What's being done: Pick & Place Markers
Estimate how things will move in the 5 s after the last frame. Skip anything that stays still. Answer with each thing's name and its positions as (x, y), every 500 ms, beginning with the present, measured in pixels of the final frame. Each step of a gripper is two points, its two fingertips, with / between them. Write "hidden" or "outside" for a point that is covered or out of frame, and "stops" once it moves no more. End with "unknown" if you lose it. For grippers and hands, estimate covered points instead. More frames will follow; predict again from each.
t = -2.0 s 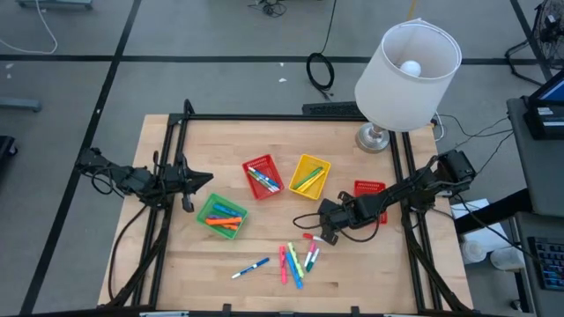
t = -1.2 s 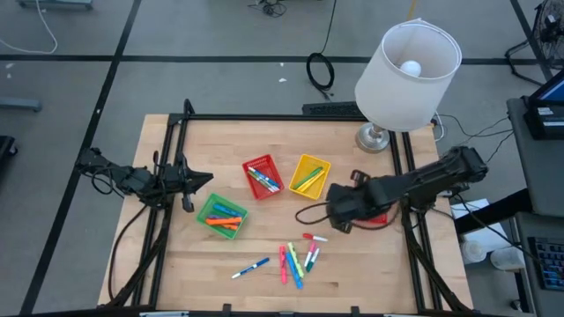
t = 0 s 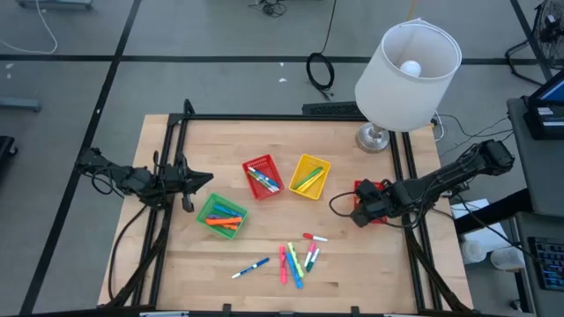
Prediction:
robot's right gripper: (359, 203)/(362, 200) (349, 200)/(352, 195) (310, 222)/(310, 221) (291, 247)/(291, 247) (287, 243)/(287, 243) (294, 227)/(294, 227) (300, 229)/(300, 229) (300, 229)/(300, 229) (300, 229)/(300, 229) (299, 233)/(299, 233) (297, 225)/(297, 225)

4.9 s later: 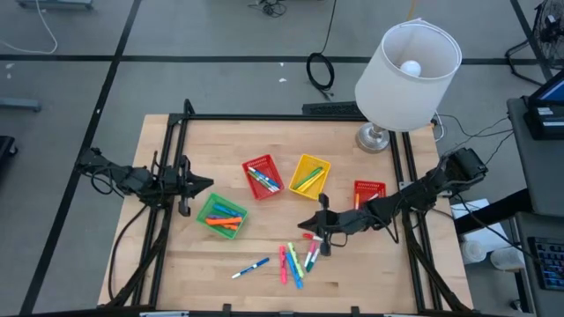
pink highlighter: (283, 265) (283, 265) (283, 265) (283, 265) (283, 265) (282, 265) (282, 265) (284, 268) (279, 263) (265, 249) (260, 247)
blue and white marker: (250, 268) (250, 268) (250, 268) (250, 268) (250, 268) (250, 268) (250, 268) (250, 268) (250, 268) (250, 268) (227, 279)
robot's left gripper: (213, 180)/(213, 183) (222, 188)/(222, 190) (262, 220)/(262, 222) (287, 251)/(281, 258) (288, 254)/(277, 260) (287, 256)/(278, 260) (282, 255)/(276, 258) (280, 259)/(276, 261) (276, 255)/(273, 257) (265, 243)/(263, 245) (223, 210)/(223, 210)
robot's right gripper: (297, 225)/(297, 225) (298, 225)/(298, 225) (310, 217)/(310, 217) (321, 213)/(321, 213) (322, 211)/(322, 211) (322, 212)/(322, 212) (322, 212)/(322, 212) (322, 212)/(322, 212) (322, 212)/(322, 212) (322, 213)/(322, 213) (322, 218)/(322, 218)

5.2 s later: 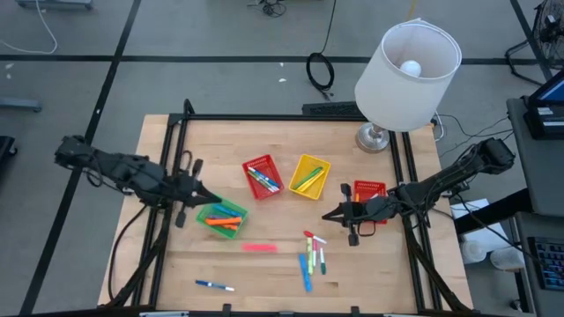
pink highlighter: (259, 247) (262, 213) hidden hidden hidden (264, 215) (264, 215) hidden hidden (262, 210) (232, 191)
blue and white marker: (215, 285) (210, 300) stops
robot's left gripper: (222, 199)/(222, 200) (234, 212)/(234, 212) (240, 254)/(240, 254) (259, 222)/(259, 224) (262, 207)/(265, 219) (260, 207)/(263, 219) (261, 216)/(261, 222) (261, 221)/(261, 224) (259, 220)/(259, 223) (262, 210)/(262, 213) (249, 194)/(249, 198)

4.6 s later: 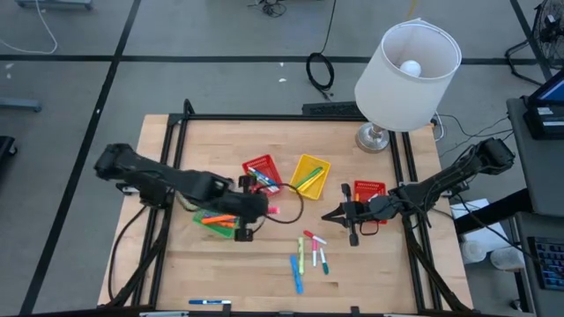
pink highlighter: (262, 210) (225, 186) (196, 169) (196, 174) (196, 175) (196, 175) (206, 185) (215, 200) (217, 211) (217, 216) (217, 217)
robot's left gripper: (264, 209)/(263, 213) (240, 183)/(239, 187) (201, 165)/(201, 169) (201, 174)/(201, 178) (201, 174)/(201, 178) (201, 174)/(201, 178) (206, 176)/(206, 180) (222, 195)/(222, 199) (220, 210)/(220, 213) stops

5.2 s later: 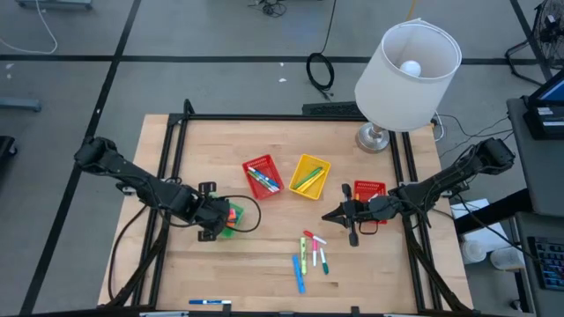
robot's left gripper: (218, 210)/(218, 214) (216, 210)/(216, 214) (218, 213)/(218, 218) (225, 213)/(224, 221) (224, 206)/(223, 207) (214, 200)/(214, 200) (215, 201)/(215, 202) (216, 193)/(216, 195) (205, 179)/(205, 180) (211, 184)/(211, 186) (213, 186)/(213, 188)
robot's right gripper: (322, 218)/(322, 218) (322, 218)/(322, 218) (322, 218)/(322, 218) (322, 218)/(322, 218) (322, 219)/(322, 219) (322, 219)/(322, 219) (340, 206)/(340, 206) (345, 198)/(345, 198) (321, 224)/(321, 224) (293, 282)/(293, 282) (287, 300)/(287, 300)

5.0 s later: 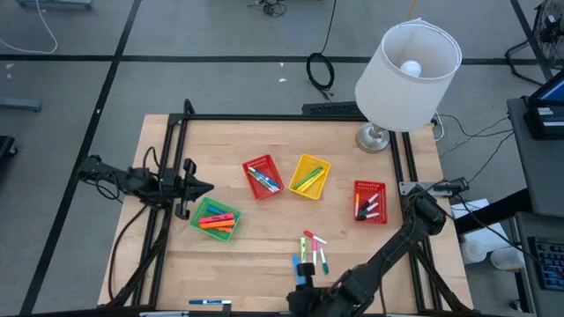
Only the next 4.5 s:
white marker with red cap: (315, 237) hidden hidden hidden (315, 237) (317, 235) (318, 230) (326, 215) (341, 202) (360, 188)
robot's right gripper: (287, 300)/(287, 300) (302, 250)/(302, 250) (307, 237)/(308, 235) (312, 237)/(315, 227) (311, 237)/(314, 227) (316, 233)/(317, 227) (318, 225)/(318, 224) (315, 208)/(315, 207) (337, 195)/(338, 193) (351, 185)/(351, 183)

